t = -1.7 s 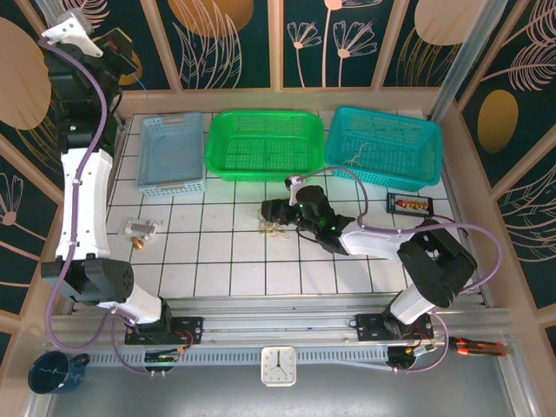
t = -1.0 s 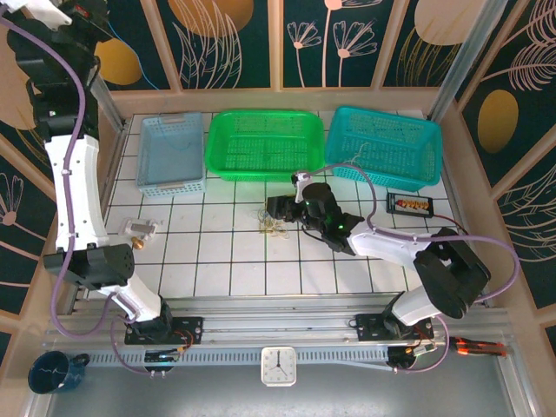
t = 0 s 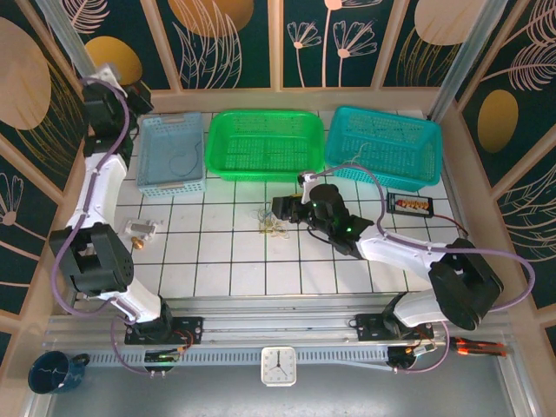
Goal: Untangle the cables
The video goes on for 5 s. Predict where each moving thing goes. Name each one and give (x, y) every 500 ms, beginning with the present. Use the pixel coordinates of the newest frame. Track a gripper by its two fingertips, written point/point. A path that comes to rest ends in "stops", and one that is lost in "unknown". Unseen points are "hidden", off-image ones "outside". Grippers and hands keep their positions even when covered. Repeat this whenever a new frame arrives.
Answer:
thin blue cable: (178, 155) (179, 160) (179, 163) (180, 162) (181, 162) (181, 161) (181, 160) (181, 161) (179, 163) (174, 168) (173, 169)
robot's left gripper: (140, 85)/(140, 85) (158, 126)/(161, 125) (150, 128)/(173, 117) (149, 139)/(172, 127) (155, 193)/(175, 179) (150, 196)/(168, 183) (147, 196)/(165, 184) (156, 197)/(171, 187) (163, 197)/(173, 189) (148, 143)/(162, 135) (159, 162)/(175, 157)
robot's right gripper: (275, 200)/(290, 198) (276, 199)/(292, 198) (279, 198)/(295, 196) (285, 189)/(301, 189) (283, 190)/(298, 190) stops

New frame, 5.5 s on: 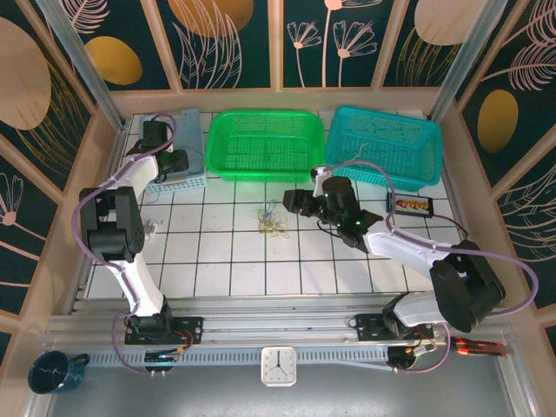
thin blue cable: (174, 169) (177, 172) (179, 152) (176, 143) (176, 147) stops
robot's left gripper: (166, 165)/(181, 162) (174, 166)/(174, 166) (166, 130)/(166, 130) (160, 105)/(160, 105) (161, 132)/(161, 132) (150, 134)/(178, 127) (164, 135)/(189, 123) (203, 188)/(222, 176) (234, 212)/(253, 202) (238, 215)/(257, 205) (242, 213)/(263, 205)
robot's right gripper: (285, 194)/(300, 194) (285, 194)/(300, 194) (285, 195)/(300, 195) (285, 195)/(300, 195) (287, 195)/(301, 195) (288, 195)/(303, 195) (293, 196)/(308, 196) (295, 198)/(308, 199) (291, 205)/(303, 208) (278, 220)/(288, 222) (282, 219)/(282, 219)

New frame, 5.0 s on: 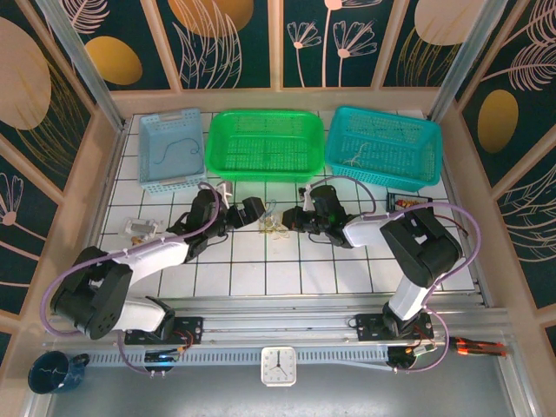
thin yellow cable: (273, 224) (274, 216) (271, 209) (273, 215) (273, 215) (272, 213) (271, 203) (272, 187) (288, 171) (336, 146) (372, 136)
robot's left gripper: (242, 213)/(262, 205) (243, 216)/(266, 209) (241, 222)/(265, 216) (236, 220)/(261, 215) (245, 218)/(265, 220) (265, 218)/(281, 222) (274, 217)/(283, 220) (270, 229)/(275, 230) (266, 222)/(280, 226) (267, 202)/(289, 206) (259, 177)/(285, 180)
robot's right gripper: (282, 219)/(282, 219) (279, 210)/(279, 210) (274, 192)/(274, 192) (281, 203)/(281, 203) (281, 202)/(282, 202) (281, 202)/(281, 202) (277, 200)/(277, 200) (281, 178)/(281, 178) (292, 166)/(292, 166) (338, 142)/(338, 142) (377, 127)/(377, 127)

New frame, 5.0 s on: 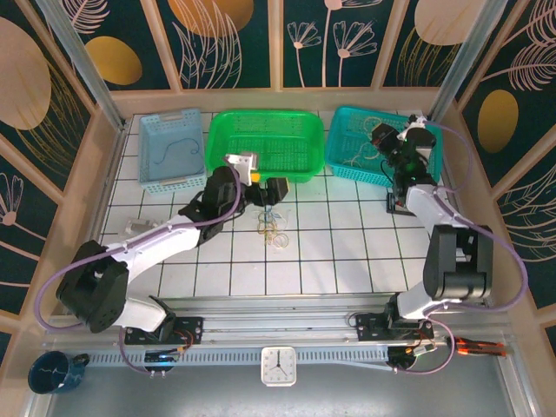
thin yellow cable: (372, 136) (376, 136) (350, 123) (311, 136) (279, 148) (277, 156) stops
robot's left gripper: (259, 176)/(284, 180) (253, 166)/(279, 168) (245, 154)/(271, 153) (230, 148)/(254, 141) (239, 142)/(262, 136) (238, 155)/(262, 149) (239, 179)/(263, 173) (243, 204)/(265, 199) (253, 208)/(270, 206) (243, 205)/(263, 202) (240, 199)/(265, 194)
robot's right gripper: (377, 127)/(377, 127) (381, 130)/(381, 130) (350, 105)/(350, 105) (293, 123)/(293, 123) (283, 120)/(290, 125) (322, 98)/(329, 104) (327, 108)/(335, 115) (308, 136)/(317, 141) (293, 164)/(303, 168) (291, 196)/(302, 198) (288, 232)/(299, 230)

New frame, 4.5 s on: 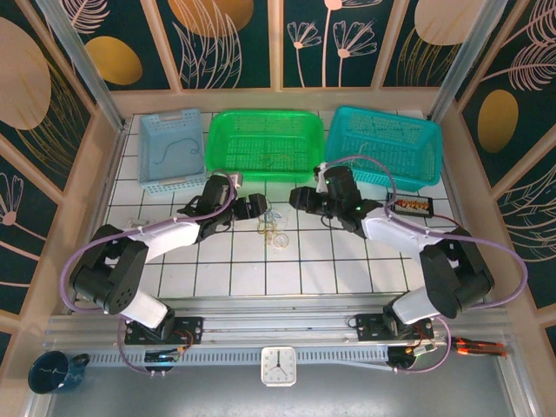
tangle of multicoloured cables: (273, 225) (273, 225) (273, 225) (273, 225) (272, 225) (273, 223) (275, 220) (277, 218) stops
robot's left gripper: (243, 205)/(263, 202) (240, 199)/(265, 194) (240, 198)/(264, 193) (241, 199)/(264, 193) (241, 201)/(264, 194) (242, 201)/(265, 195) (249, 208)/(271, 203) (253, 204)/(270, 201) (262, 220)/(274, 217) (260, 231)/(271, 229) (255, 216)/(270, 213)
robot's right gripper: (291, 197)/(301, 199) (288, 232)/(299, 230) (283, 240)/(292, 237) (282, 234)/(291, 231) (279, 236)/(284, 234) (283, 227)/(283, 227) (288, 217)/(288, 217) (287, 224)/(287, 224) (286, 220)/(286, 220) (289, 200)/(290, 200) (289, 207)/(289, 207)

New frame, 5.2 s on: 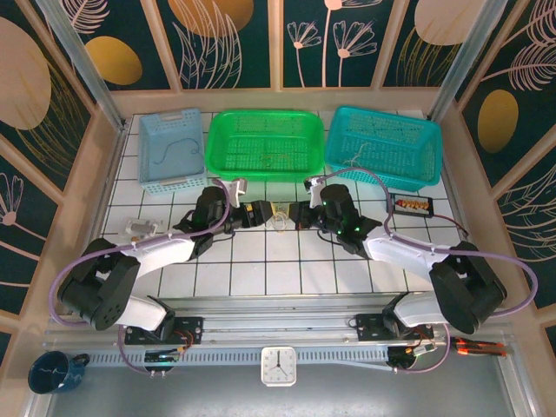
tangle of multicoloured cables: (279, 217) (279, 218) (278, 219) (278, 219) (277, 220) (277, 221) (279, 223) (280, 225) (290, 232) stops
robot's left gripper: (259, 209)/(274, 207) (267, 210)/(276, 210) (272, 208)/(278, 207) (274, 197)/(274, 197) (264, 181)/(281, 181) (257, 151)/(275, 139) (258, 76)/(272, 57) (269, 101)/(283, 77) (257, 103)/(268, 79) (242, 171)/(255, 154) (250, 201)/(263, 200)
robot's right gripper: (289, 207)/(289, 207) (286, 211)/(286, 211) (284, 207)/(284, 207) (287, 217)/(287, 217) (289, 222)/(289, 222) (290, 218)/(290, 218) (293, 216)/(293, 216) (294, 213)/(294, 213) (294, 209)/(295, 209) (291, 208)/(291, 208) (287, 201)/(287, 201)

